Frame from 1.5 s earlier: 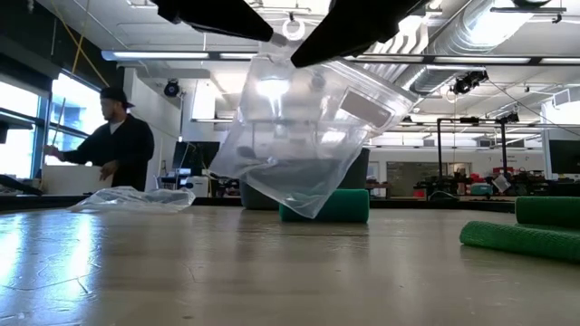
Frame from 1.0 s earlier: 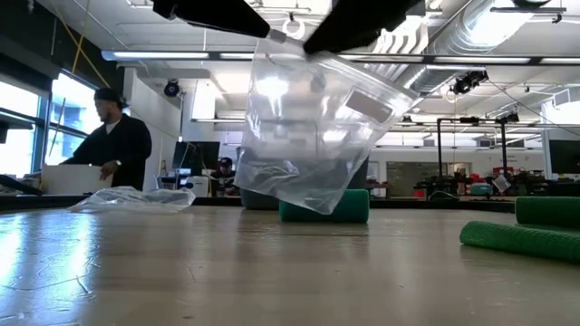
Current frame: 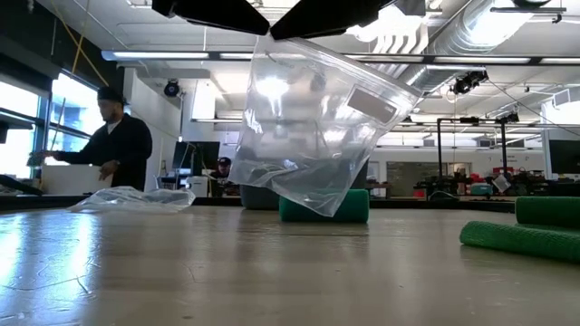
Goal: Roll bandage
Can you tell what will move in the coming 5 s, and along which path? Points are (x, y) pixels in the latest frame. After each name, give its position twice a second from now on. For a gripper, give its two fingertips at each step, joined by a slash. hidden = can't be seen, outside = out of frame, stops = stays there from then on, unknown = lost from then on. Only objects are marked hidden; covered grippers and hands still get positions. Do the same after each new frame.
clear zip bag: (314, 123) (280, 118) (246, 112) (246, 111) (245, 107) (251, 113) (251, 107) (264, 110) (274, 113) (274, 110) (269, 119)
robot's left gripper: (269, 30)/(269, 30) (263, 27)/(263, 27) (223, 8)/(223, 8) (217, 5)/(217, 5) outside outside (268, 11)/(273, 6) (292, 36)/(295, 34) (284, 58)/(288, 58) (267, 86)/(268, 89) (270, 64)/(274, 66)
robot's right gripper: (271, 37)/(271, 38) (284, 49)/(284, 50) (328, 96)/(328, 96) (333, 59)/(331, 61) (286, 39)/(288, 47) (284, 94)/(285, 94) (315, 90)/(316, 90) (300, 88)/(300, 88) (293, 85)/(293, 85) (297, 89)/(297, 89) (294, 69)/(294, 69)

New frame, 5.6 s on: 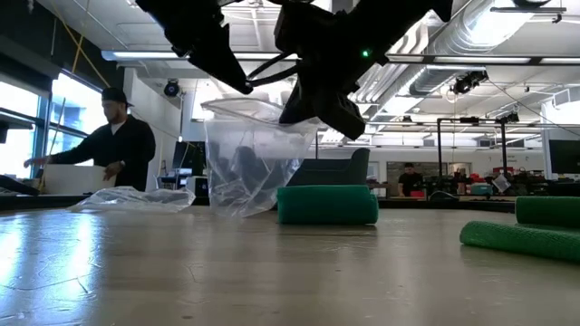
clear zip bag: (256, 152) (262, 151) (268, 150) (260, 142) (259, 135) (262, 135) (260, 129) (259, 129) (238, 144) (214, 152) (211, 154)
robot's left gripper: (249, 91)/(251, 92) (246, 101)/(246, 105) (246, 97)/(248, 100) (253, 86)/(257, 89) (235, 109)/(237, 113) (230, 118)/(230, 118) (242, 101)/(242, 101) (238, 82)/(238, 82) (217, 112)/(217, 112) (191, 132)/(191, 132) (191, 134)/(191, 134)
robot's right gripper: (282, 121)/(282, 121) (276, 111)/(276, 111) (288, 110)/(288, 110) (286, 104)/(286, 104) (274, 95)/(274, 95) (271, 70)/(272, 65) (265, 82)/(263, 72) (265, 108)/(258, 103) (283, 74)/(276, 72) (337, 169)/(331, 165) (343, 212)/(339, 208)

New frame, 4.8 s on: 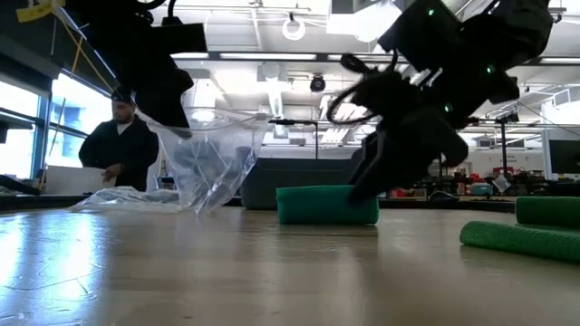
clear zip bag: (210, 154) (224, 153) (248, 150) (259, 144) (262, 134) (265, 126) (267, 122) (267, 117) (262, 111) (264, 110) (274, 114)
green bandage roll: (327, 205) (314, 172) (294, 111) (290, 87) (295, 90) (299, 92) (297, 93) (297, 89) (295, 80) (294, 77) (300, 87)
robot's left gripper: (190, 133)/(190, 133) (202, 132)/(202, 132) (239, 116)/(239, 116) (248, 107)/(248, 107) (254, 101)/(254, 101) (266, 88)/(266, 88) (269, 88)/(269, 88) (267, 87)/(267, 87) (268, 86)/(268, 86) (268, 85)/(268, 85) (257, 85)/(257, 85)
robot's right gripper: (344, 199)/(339, 195) (339, 188)/(339, 188) (303, 60)/(303, 60) (307, 99)/(307, 99) (311, 86)/(312, 86) (314, 98)/(315, 98) (293, 84)/(293, 84) (310, 101)/(311, 101) (312, 96)/(313, 96) (301, 84)/(302, 84) (318, 95)/(319, 95)

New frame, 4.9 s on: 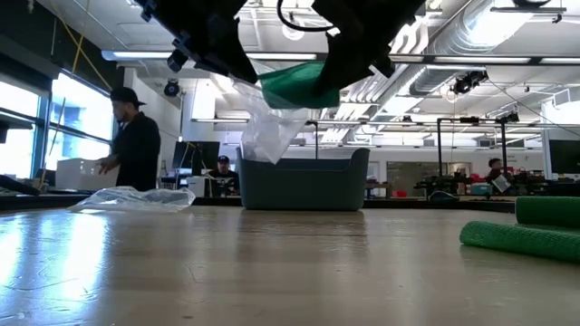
clear zip bag: (275, 113) (274, 120) (262, 116) (251, 122) (254, 132) (272, 133) (276, 129) (277, 123) (277, 117) (273, 124) (270, 130)
green bandage roll: (300, 86) (302, 90) (287, 89) (272, 91) (269, 103) (280, 104) (286, 105) (287, 120) (286, 122) (282, 136) (278, 150)
robot's left gripper: (255, 80)/(255, 80) (267, 85)/(267, 85) (273, 81)/(273, 81) (278, 73)/(278, 73) (257, 93)/(257, 93) (256, 93)/(256, 93) (267, 76)/(267, 76) (261, 82)/(261, 82) (280, 49)/(280, 49) (265, 75)/(265, 75) (252, 85)/(252, 85)
robot's right gripper: (318, 95)/(319, 95) (315, 95)/(316, 95) (284, 81)/(285, 82) (275, 96)/(279, 100) (266, 69)/(275, 88) (288, 16)/(291, 34) (266, 64)/(267, 65) (258, 41)/(258, 41) (287, 93)/(287, 93) (286, 51)/(286, 51) (370, 70)/(364, 71)

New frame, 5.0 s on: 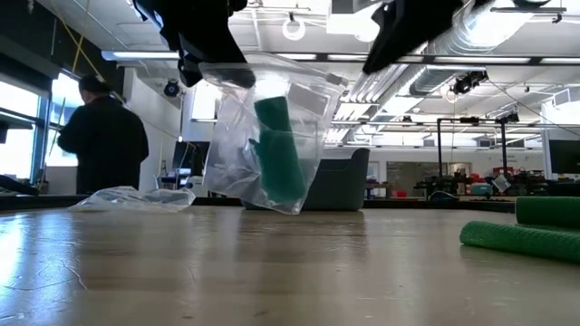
clear zip bag: (270, 130) (270, 129) (297, 123) (297, 148) (299, 148) (294, 149) stops
green bandage roll: (278, 150) (280, 149) (306, 141) (309, 171) (313, 168) (310, 169) stops
robot's left gripper: (252, 85)/(252, 85) (253, 83)/(253, 83) (254, 91)/(257, 88) (308, 52)/(307, 41) (330, 94)/(335, 93) (325, 92)/(326, 92) (320, 99)/(320, 99) (323, 96)/(323, 96) (323, 96)/(323, 96) (323, 95)/(323, 95) (315, 91)/(317, 90)
robot's right gripper: (370, 70)/(364, 71) (332, 94)/(331, 93) (346, 69)/(346, 69) (349, 96)/(349, 96) (349, 82)/(349, 82) (351, 82)/(351, 82) (353, 71)/(353, 75) (328, 74)/(328, 75) (325, 43)/(324, 45) (343, 74)/(340, 77) (342, 79)/(342, 80)

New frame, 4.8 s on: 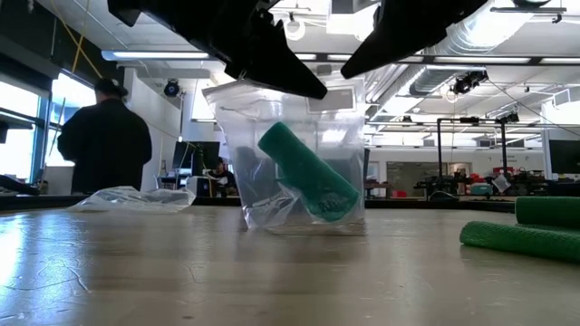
robot's left gripper: (323, 95)/(323, 95) (328, 71)/(326, 60) (337, 71)/(339, 68) (313, 76)/(313, 76) (257, 94)/(256, 94) (317, 57)/(314, 52) (313, 80)/(313, 80) (283, 84)/(282, 84) (235, 91)/(234, 91) (218, 74)/(214, 73) (290, 64)/(285, 59)
robot's right gripper: (340, 77)/(340, 77) (340, 76)/(340, 77) (338, 74)/(338, 74) (343, 79)/(343, 79) (357, 86)/(357, 86) (352, 79)/(352, 79) (348, 75)/(348, 75) (349, 77)/(349, 77) (349, 76)/(349, 76) (349, 76)/(349, 76) (342, 70)/(342, 70)

